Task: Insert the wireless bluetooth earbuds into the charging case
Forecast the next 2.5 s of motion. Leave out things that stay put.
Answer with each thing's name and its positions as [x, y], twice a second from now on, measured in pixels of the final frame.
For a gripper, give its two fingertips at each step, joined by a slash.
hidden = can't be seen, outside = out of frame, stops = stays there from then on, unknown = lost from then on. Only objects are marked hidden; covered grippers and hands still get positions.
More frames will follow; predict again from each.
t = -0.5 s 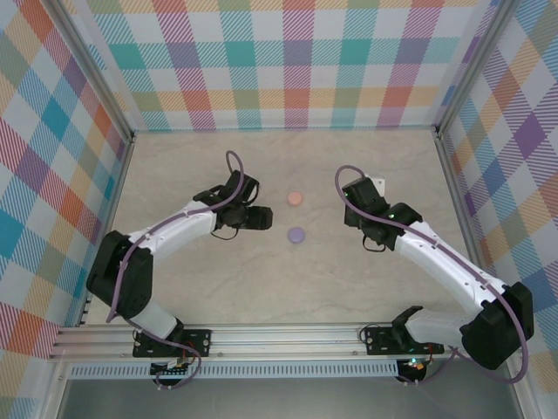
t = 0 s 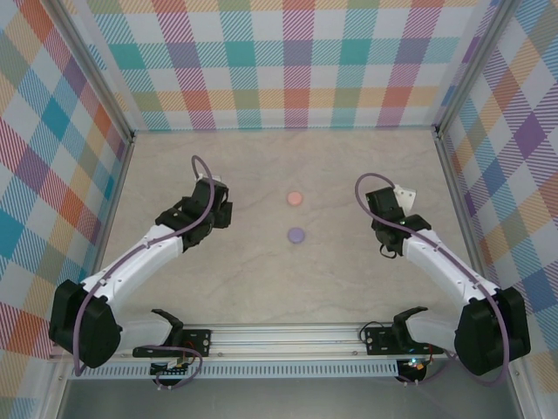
robot's left gripper: [195, 204]/[222, 207] [179, 207]/[209, 209] [175, 210]/[206, 210] [183, 205]/[212, 207] stops
robot's right gripper: [386, 216]/[409, 222] [393, 211]/[415, 219] [384, 214]/[408, 220] [377, 203]/[402, 206] [370, 205]/[396, 206] [369, 203]/[397, 203]

